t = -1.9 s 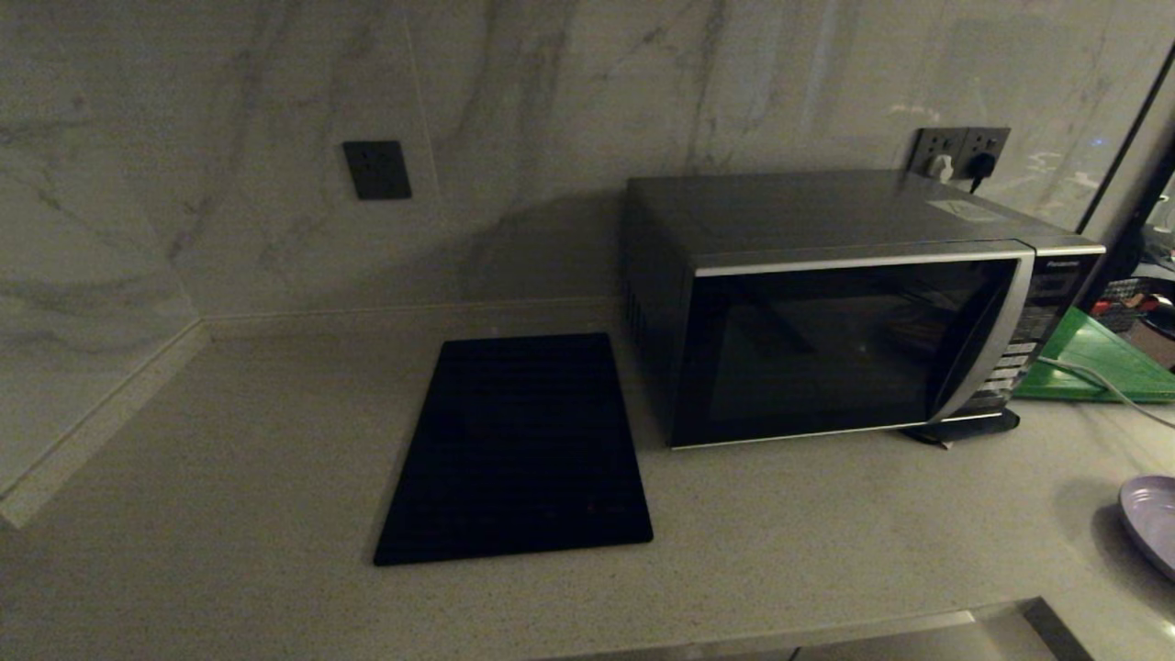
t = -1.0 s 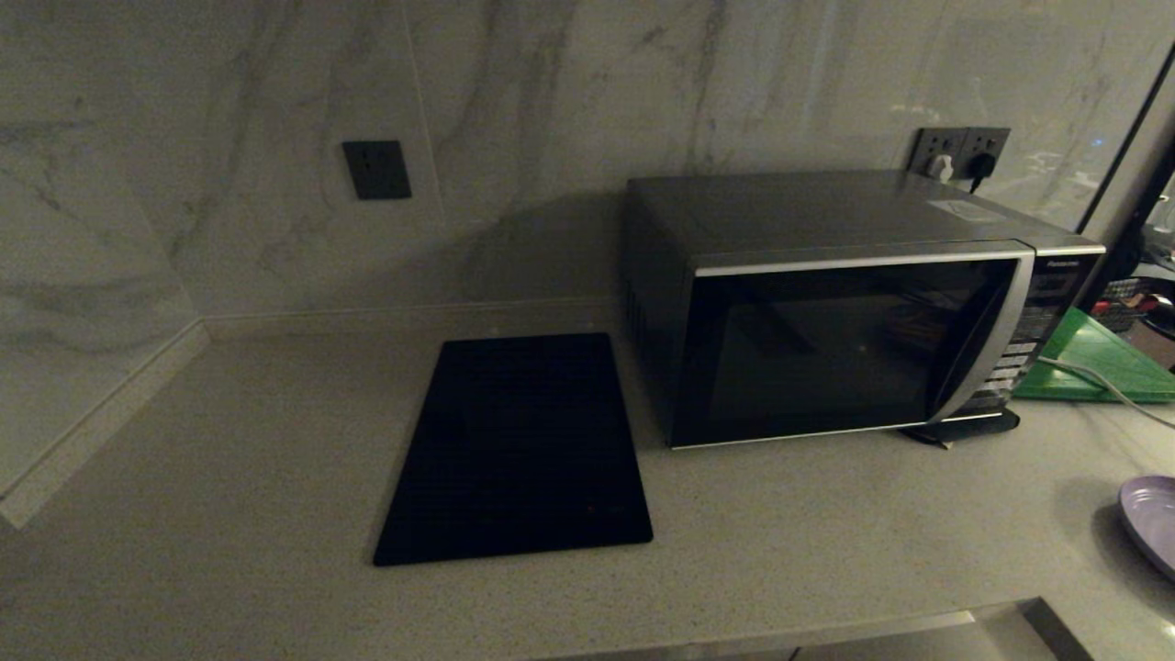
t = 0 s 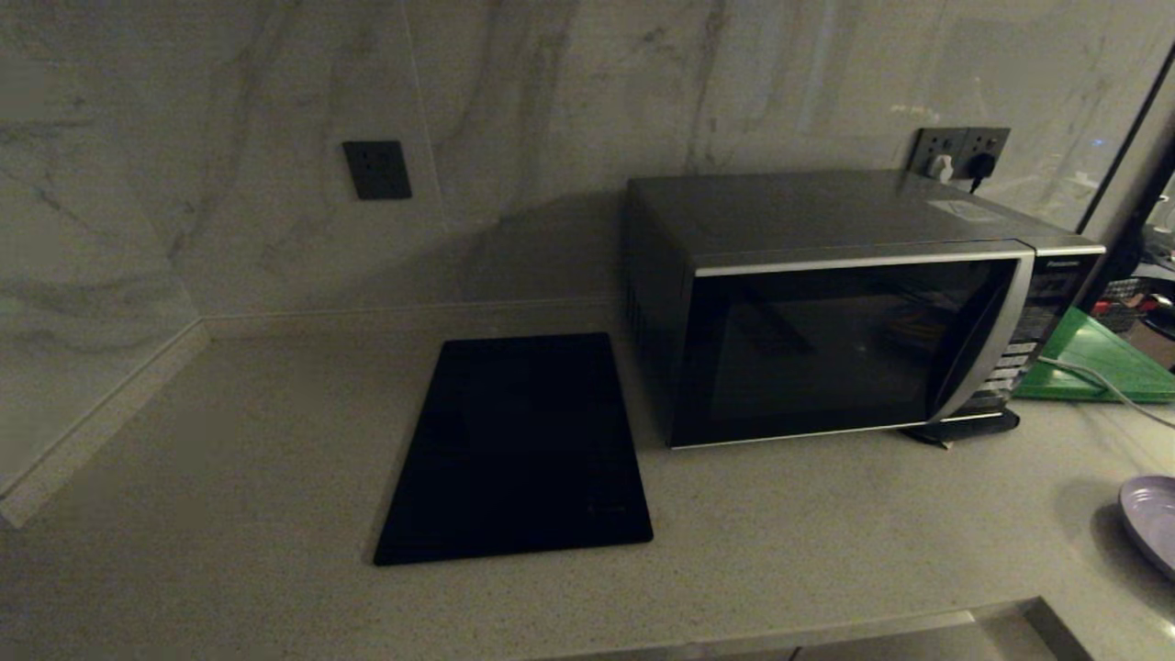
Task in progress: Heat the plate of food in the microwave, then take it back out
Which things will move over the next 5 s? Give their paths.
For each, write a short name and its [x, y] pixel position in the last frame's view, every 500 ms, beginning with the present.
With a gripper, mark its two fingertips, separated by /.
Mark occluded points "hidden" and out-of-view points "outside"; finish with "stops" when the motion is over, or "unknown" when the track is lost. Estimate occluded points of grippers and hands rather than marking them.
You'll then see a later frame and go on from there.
robot's right gripper: outside outside outside outside outside outside outside [1077, 309]/outside [1057, 329]/[1169, 358] [1020, 327]/[1124, 367] [995, 320]/[1089, 368]

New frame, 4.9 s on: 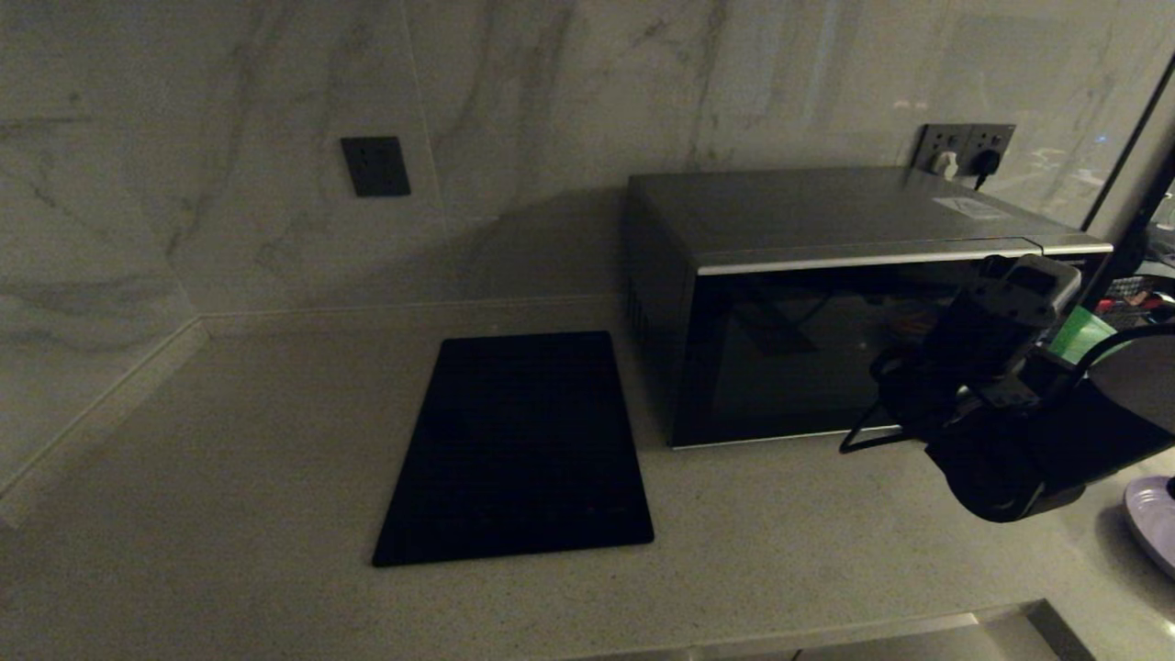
robot's right gripper: [1000, 319]/[1095, 366] [984, 328]/[1076, 375] [971, 325]/[1058, 371] [973, 334]/[1057, 378] [977, 346]/[1062, 390] [982, 350]/[1068, 394] [980, 348]/[1066, 392] [981, 350]/[1065, 393] [987, 350]/[1059, 387] [1007, 363]/[1028, 374] [1008, 367]/[1029, 378]

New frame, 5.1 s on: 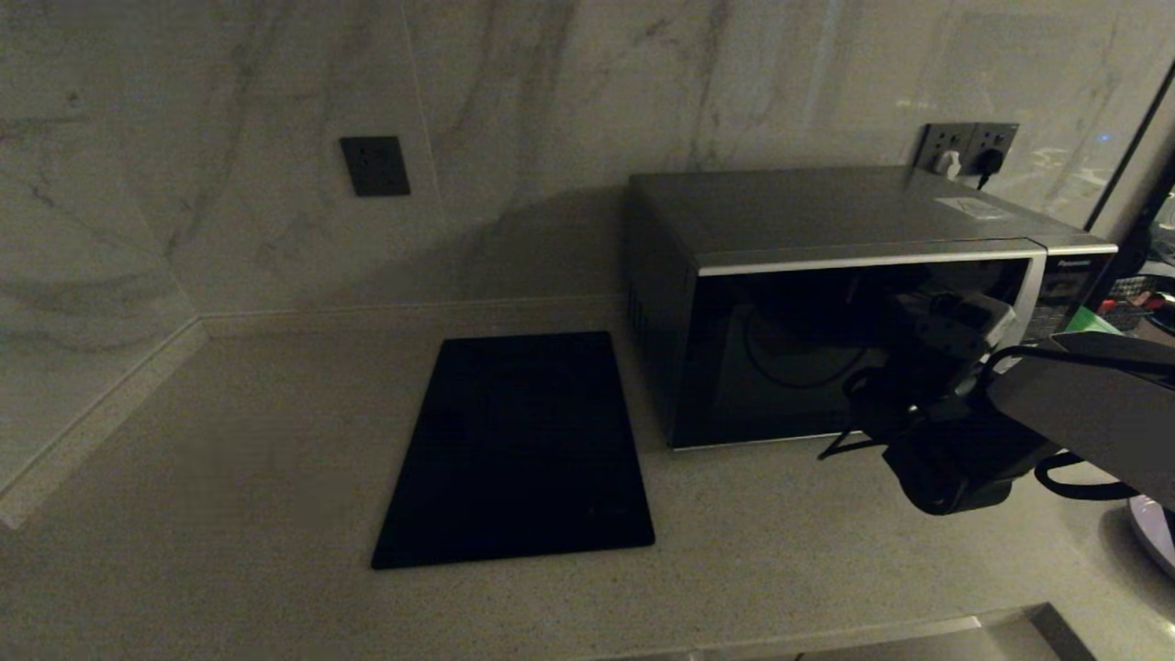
robot's right gripper: [1009, 368]/[1030, 379] [1016, 373]/[1037, 385] [1020, 375]/[1041, 387] [1027, 380]/[1047, 393] [1030, 378]/[1050, 391] [1029, 375]/[1050, 387] [1025, 376]/[1046, 388] [1007, 366]/[1060, 397] [981, 354]/[1055, 397] [974, 337]/[1059, 384] [1060, 287]/outside

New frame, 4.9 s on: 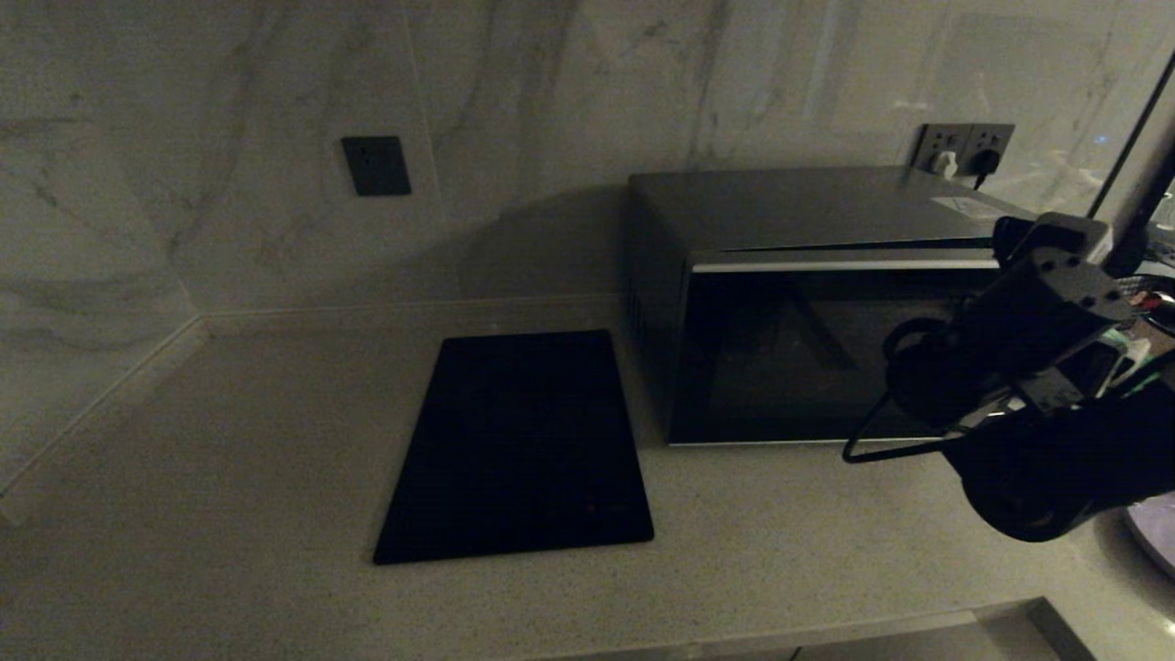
robot's right gripper: [1023, 304]/[1139, 349] outside outside outside outside outside stops

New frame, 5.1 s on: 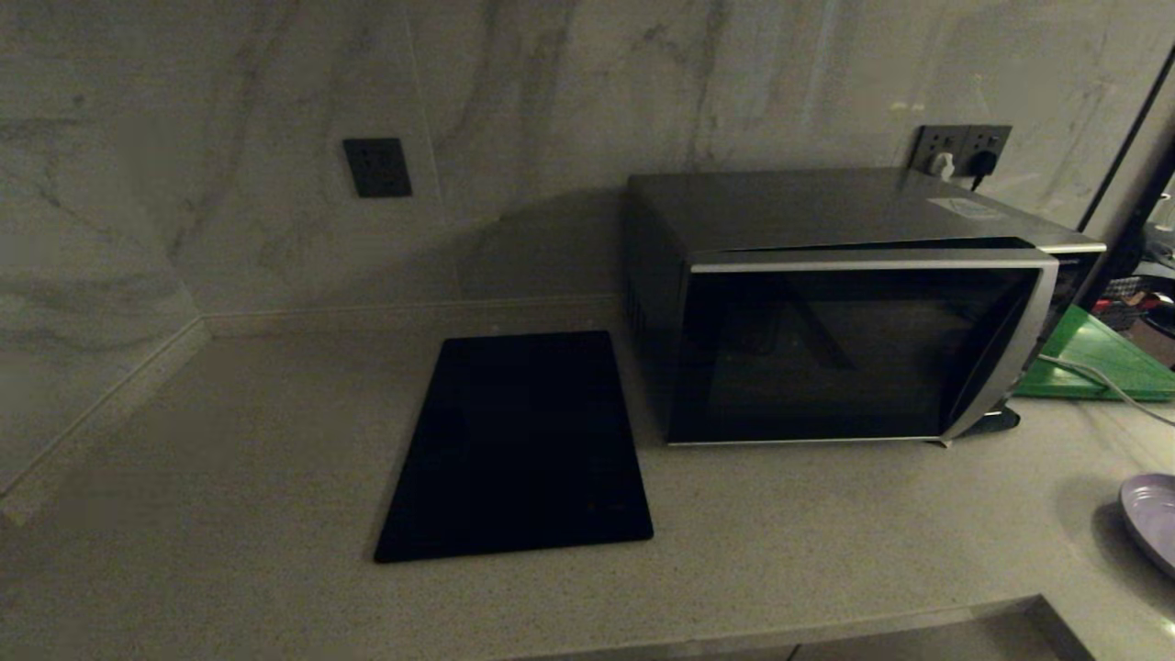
robot's right gripper: outside outside outside [1055, 237]/[1057, 238] [1037, 229]/[1039, 230] [1033, 219]/[1036, 220] [1034, 228]/[1036, 229] [1029, 235]/[1031, 236] [1034, 250]/[1037, 251] [1052, 258]/[1055, 259] [1063, 255]/[1065, 256]

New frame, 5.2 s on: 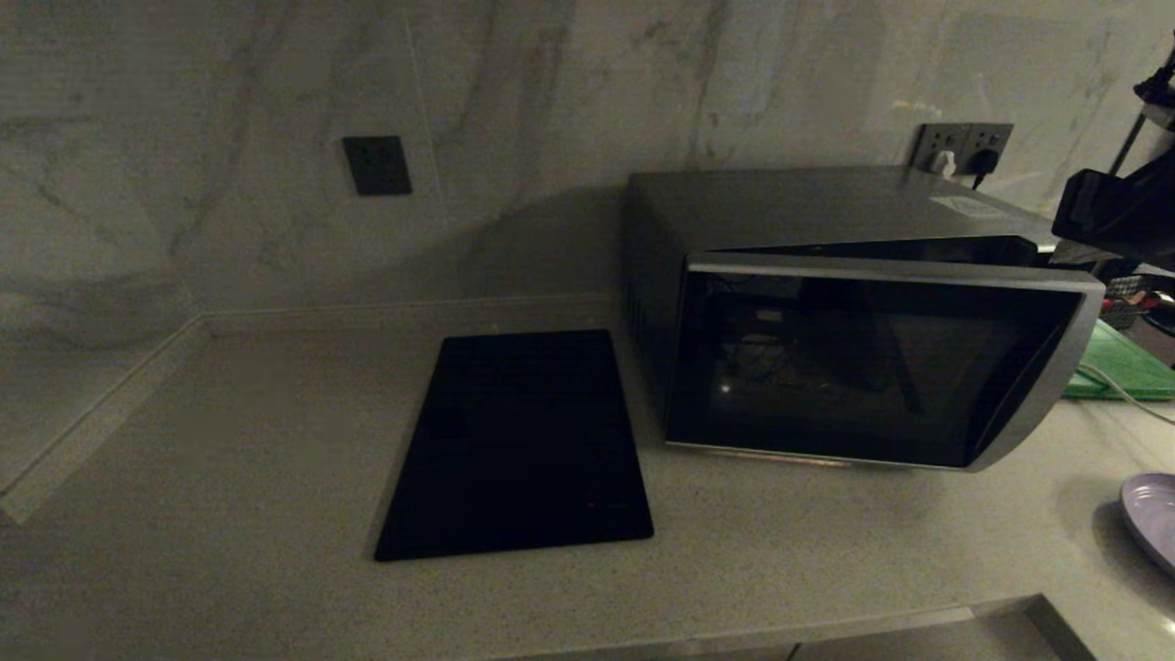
microwave door with silver handle: [878, 362] [878, 362] [878, 362] [881, 364] [897, 385] [911, 424] [901, 468] [858, 475] [814, 483] [781, 488] [793, 488]
robot's right gripper: [1067, 254]/[1070, 255] [1076, 199]/[1079, 199] [1036, 236]/[1038, 236] [1034, 262]/[1036, 263] [1051, 280]/[1054, 281] [1078, 318]/[1081, 319] [1092, 349]/[1095, 350] [1027, 418]/[1030, 418] [1029, 508]/[1032, 508] [1096, 420]/[1100, 421] outside

